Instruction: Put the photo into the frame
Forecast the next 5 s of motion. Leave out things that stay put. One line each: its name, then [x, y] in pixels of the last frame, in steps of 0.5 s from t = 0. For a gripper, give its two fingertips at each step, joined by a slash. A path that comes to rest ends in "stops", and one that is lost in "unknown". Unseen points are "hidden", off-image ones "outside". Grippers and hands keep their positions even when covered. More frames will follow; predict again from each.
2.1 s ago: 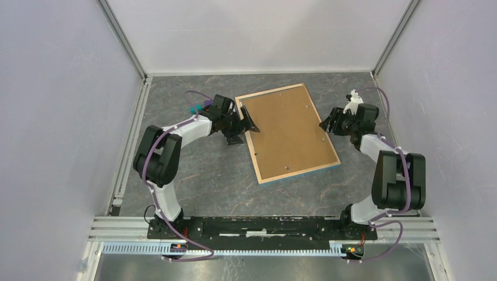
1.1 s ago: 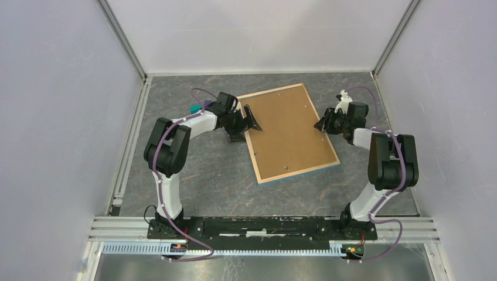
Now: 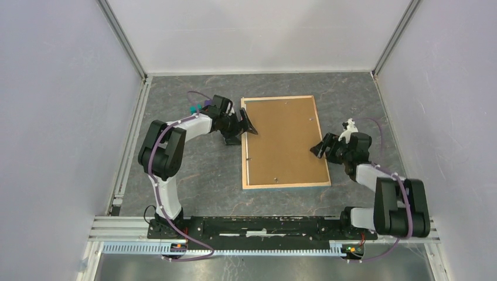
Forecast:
robot's left gripper: [243, 143]/[257, 134] [230, 143]/[246, 136] [234, 132]/[248, 128] [233, 130]/[245, 127] [232, 126]/[246, 123] [231, 128]/[248, 123] [233, 166]/[253, 162] [233, 168]/[247, 164] [232, 167]/[246, 163] [233, 163]/[247, 160] [232, 154]/[252, 150]
robot's right gripper: [311, 149]/[323, 153] [318, 147]/[335, 150] [318, 147]/[334, 150] [317, 147]/[333, 150] stops

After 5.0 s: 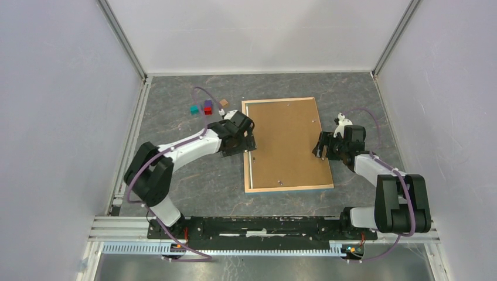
robot's left gripper: [232, 153]/[251, 148] [232, 159]/[250, 151] [235, 158]/[252, 150] [237, 158]/[253, 149] [238, 158]/[254, 149] [242, 158]/[258, 149] [243, 158]/[259, 149] [242, 159]/[258, 149] [235, 153]/[252, 147] [241, 164]/[256, 161] [240, 163]/[254, 160]
robot's right gripper: [314, 151]/[330, 152] [317, 151]/[329, 151] [318, 153]/[326, 153] [317, 153]/[326, 153] [318, 153]/[325, 153] [315, 153]/[323, 152] [306, 157]/[316, 155] [302, 152]/[318, 148] [314, 147]/[332, 146] [323, 152]/[340, 153] [320, 155]/[335, 156]

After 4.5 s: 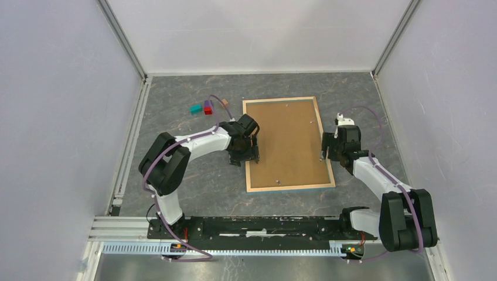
robot's left gripper: [241, 164]/[257, 161] [240, 162]/[254, 159] [244, 161]/[252, 158] [245, 160]/[249, 159] [236, 137]/[254, 132] [238, 127]/[252, 122] [237, 127]/[250, 123] [238, 128]/[250, 123] [239, 128]/[249, 123] [239, 128]/[251, 122] [242, 125]/[248, 122]
robot's right gripper: [323, 152]/[340, 153] [320, 155]/[335, 156] [318, 155]/[332, 156] stops

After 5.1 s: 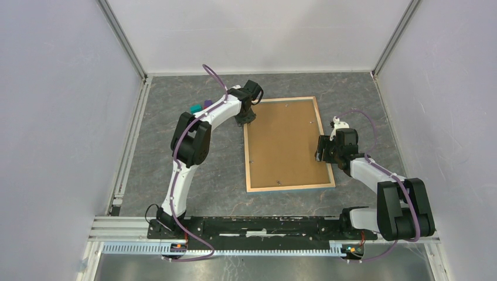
robot's left gripper: [242, 125]/[248, 122] [242, 124]/[248, 122] [235, 126]/[250, 121] [238, 116]/[247, 113] [241, 121]/[248, 119] [242, 123]/[247, 122] [244, 123]/[247, 123] [243, 130]/[246, 129] [243, 127]/[252, 123] [240, 132]/[247, 129] [242, 132]/[246, 130]

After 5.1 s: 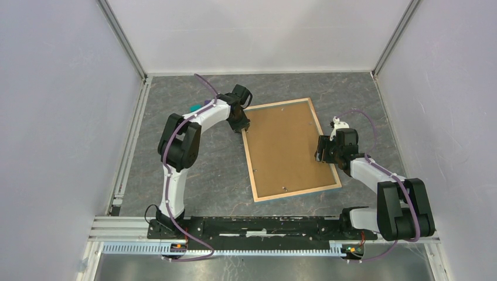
robot's left gripper: [242, 132]/[246, 130] [242, 132]/[246, 130] [246, 119]/[253, 118] [241, 120]/[253, 118] [247, 119]/[254, 118] [247, 119]/[251, 118] [246, 120]/[251, 118] [246, 120]/[250, 118] [246, 124]/[249, 123] [249, 117]/[259, 114] [244, 121]/[253, 120]
robot's right gripper: [315, 154]/[330, 155] [315, 154]/[329, 155] [308, 161]/[324, 161] [313, 155]/[328, 156] [313, 156]/[327, 157] [312, 156]/[326, 156] [312, 155]/[326, 156] [311, 155]/[325, 156] [311, 155]/[323, 157] [303, 160]/[318, 162] [309, 141]/[326, 140]

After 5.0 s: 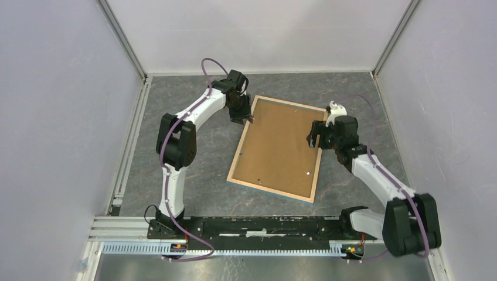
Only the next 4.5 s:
wooden picture frame with brown backing: [281, 148] [282, 148] [286, 147] [296, 146] [296, 146] [296, 145] [295, 145] stops
robot's left gripper: [244, 123]/[252, 122] [244, 134]/[248, 133] [248, 136]/[251, 135] [256, 140]/[260, 139] stops
robot's right gripper: [307, 138]/[323, 137] [266, 121]/[270, 121] [258, 117]/[261, 117] [261, 120]/[264, 120] [263, 119]/[263, 119] [260, 117]/[264, 116] [259, 115]/[261, 114] [261, 118]/[262, 118] [260, 119]/[260, 119] [257, 119]/[257, 119]

